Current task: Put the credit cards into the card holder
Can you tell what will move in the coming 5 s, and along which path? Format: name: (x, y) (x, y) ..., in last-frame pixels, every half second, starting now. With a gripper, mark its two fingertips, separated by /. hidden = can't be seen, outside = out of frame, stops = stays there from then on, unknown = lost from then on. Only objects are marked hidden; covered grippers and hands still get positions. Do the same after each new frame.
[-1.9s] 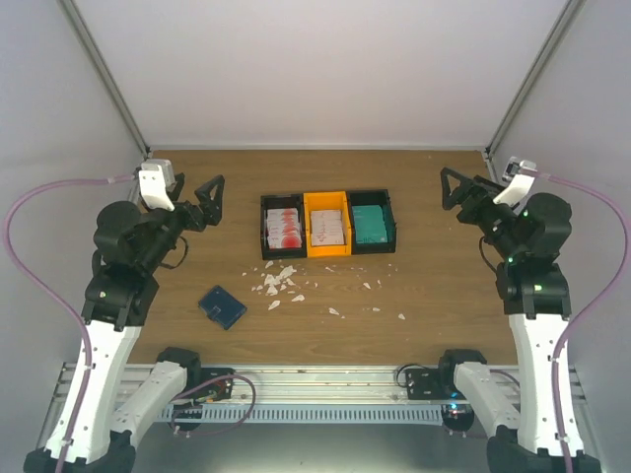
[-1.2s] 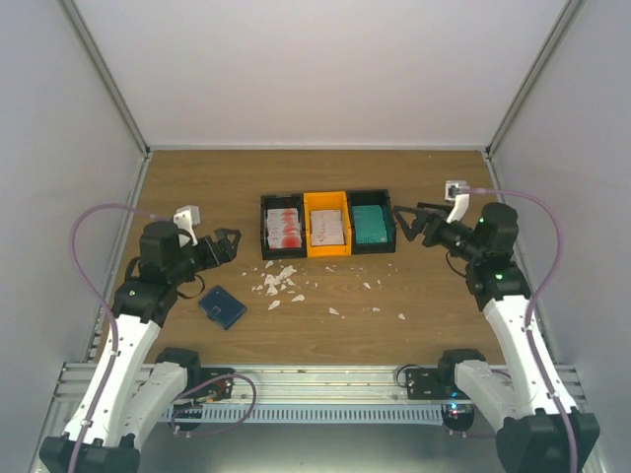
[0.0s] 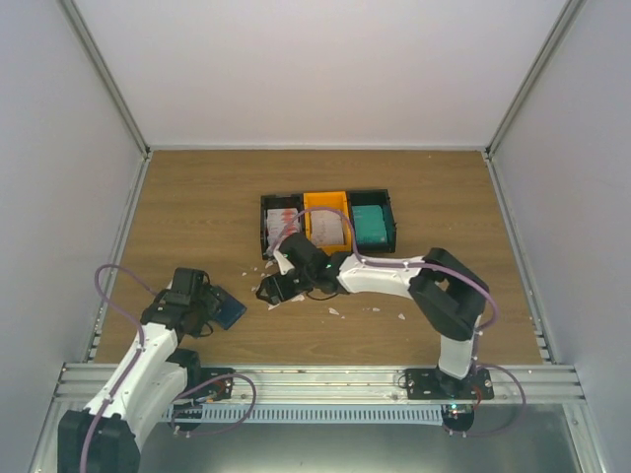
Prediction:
blue card holder: (223, 306) (231, 302) (240, 298) (249, 294) (256, 293) (256, 293) (260, 290) (268, 275) (282, 262) (297, 263) hidden
robot's left gripper: (200, 320)/(218, 295) (208, 311)/(218, 297) (222, 299)/(230, 288) (231, 292)/(235, 288) (234, 278)/(241, 271) (236, 298)/(249, 285) (248, 298)/(252, 294) (255, 279)/(256, 278) (266, 265)/(267, 264) (258, 268)/(268, 258) (248, 271)/(265, 260)
robot's right gripper: (257, 296)/(276, 286) (242, 297)/(259, 290) (241, 298)/(255, 293) (251, 294)/(263, 291) (278, 281)/(293, 281) (263, 283)/(277, 280) (263, 288)/(274, 286) (274, 266)/(294, 265) (280, 264)/(288, 264) (300, 267)/(302, 267) (350, 293)/(354, 292)

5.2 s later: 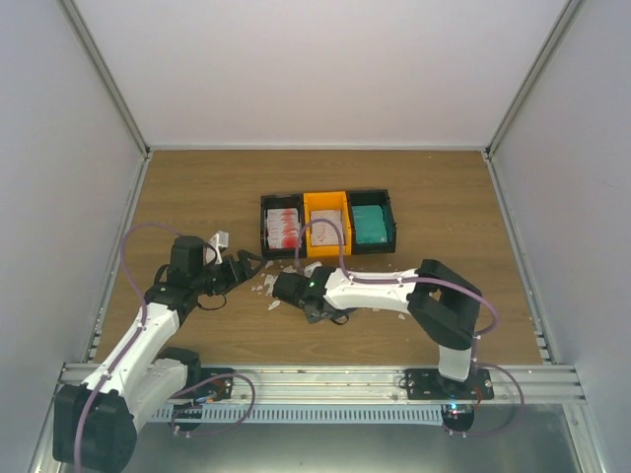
blue card holder: hidden (335, 297) (331, 296) (327, 295) (324, 295) (322, 295) (320, 296) stops
robot's left gripper: (246, 272)/(265, 261) (254, 273)/(275, 264) (279, 296)/(297, 287) (290, 304)/(304, 297) (301, 301)/(314, 296) (310, 299)/(317, 296) (312, 299)/(313, 299) (312, 299)/(313, 299) (311, 300)/(312, 299) (310, 301)/(312, 300) (302, 303)/(314, 300)
robot's right gripper: (319, 306)/(337, 298) (319, 289)/(342, 283) (344, 302)/(353, 302) (332, 305)/(343, 304) (328, 296)/(343, 295) (324, 297)/(339, 296) (321, 293)/(342, 290) (326, 294)/(345, 292) (336, 292)/(355, 291) (336, 296)/(344, 295) (340, 293)/(342, 293)

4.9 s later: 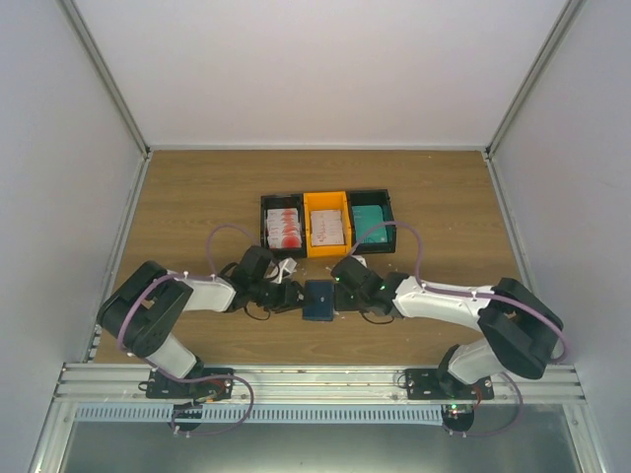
blue card holder: (318, 300) (317, 297) (308, 297) (302, 299) (305, 299) (307, 299) (308, 300) (311, 300) (317, 301) stops
robot's left gripper: (303, 304)/(313, 301) (289, 289)/(310, 285) (282, 286)/(305, 281) (280, 285)/(299, 281) (287, 292)/(299, 290) (293, 299)/(304, 296) (306, 299)/(317, 297) (315, 300)/(325, 298) (323, 304)/(329, 303) (326, 307)/(329, 306) (322, 300)/(327, 300)
robot's right gripper: (340, 295)/(342, 295) (337, 289)/(338, 289) (321, 281)/(322, 281) (320, 281)/(321, 281) (335, 287)/(336, 287) (343, 294)/(345, 294) (342, 294)/(349, 293) (343, 281)/(358, 281) (342, 284)/(343, 284) (330, 292)/(331, 292) (328, 298)/(329, 298)

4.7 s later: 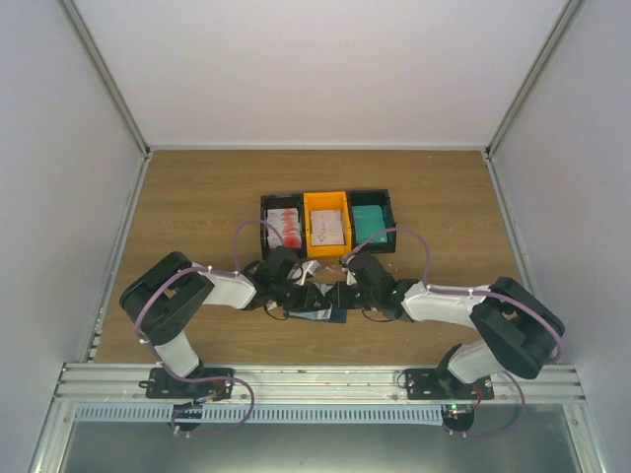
robot's left gripper: (326, 306)/(330, 306) (307, 293)/(319, 293) (299, 297)/(313, 298) (305, 300)/(314, 300) (313, 298)/(322, 298) (325, 303)/(332, 303) (327, 305)/(333, 306) (303, 277)/(315, 279) (270, 295)/(278, 294) stops
robot's right gripper: (327, 295)/(328, 295) (328, 298)/(329, 298) (328, 298)/(329, 298) (327, 298)/(329, 298) (328, 297)/(330, 297) (339, 288)/(343, 289) (345, 283)/(348, 283) (328, 287)/(338, 286) (297, 295)/(310, 290) (296, 296)/(301, 294) (303, 296)/(306, 295)

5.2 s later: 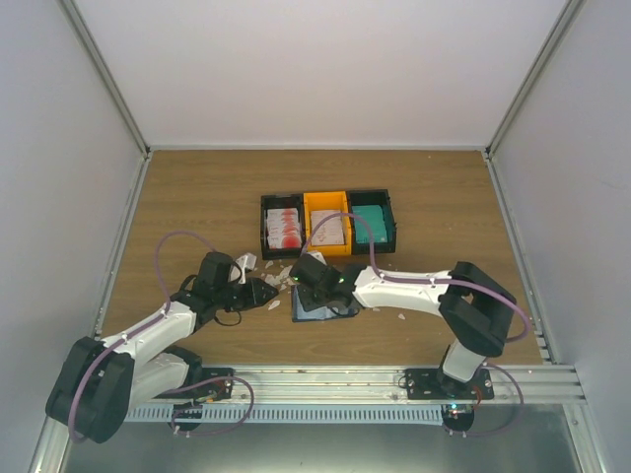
robot's left gripper: (270, 293)/(277, 291) (286, 301)/(296, 298) (307, 301)/(317, 299) (330, 299)/(340, 298) (344, 294)/(354, 295) (337, 292)/(350, 293) (300, 254)/(324, 255) (256, 251)/(274, 244) (258, 257)/(272, 251) stops
robot's right gripper: (309, 292)/(311, 291) (320, 289)/(323, 289) (330, 287)/(336, 286) (339, 281)/(354, 282) (353, 274)/(370, 276) (355, 271)/(372, 273) (358, 207)/(380, 204) (326, 215)/(338, 205) (320, 231)/(324, 223) (319, 243)/(324, 233) (319, 241)/(326, 230)

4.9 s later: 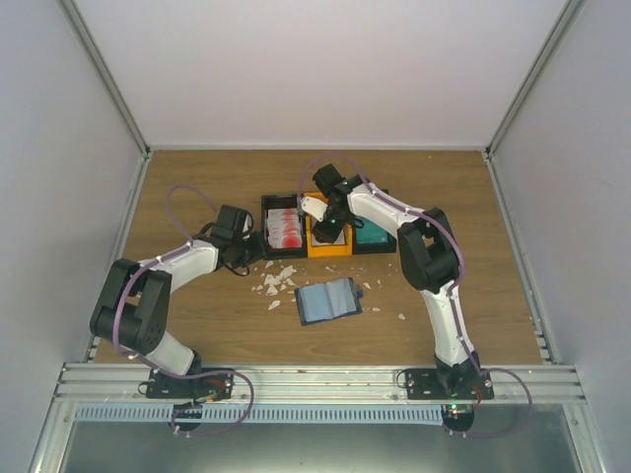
white and pink credit card: (326, 228) (327, 231) (327, 233) (326, 233) (325, 233) (326, 232) (327, 225) (330, 196) (319, 224) (321, 242) (323, 245)
robot's left gripper: (258, 253)/(270, 248) (259, 251)/(271, 246) (260, 251)/(271, 246) (260, 251)/(271, 246) (260, 251)/(271, 245) (259, 250)/(271, 245) (255, 244)/(270, 238) (251, 233)/(274, 224) (292, 234)/(303, 235) (312, 243)/(315, 243) (319, 247)/(319, 247)
robot's right gripper: (319, 241)/(326, 229) (320, 243)/(325, 234) (320, 244)/(325, 236) (320, 250)/(324, 242) (319, 254)/(324, 244) (322, 251)/(324, 248) (324, 231)/(324, 230) (336, 188)/(337, 187) (326, 219)/(327, 219) (329, 237)/(329, 237) (331, 239)/(331, 242)

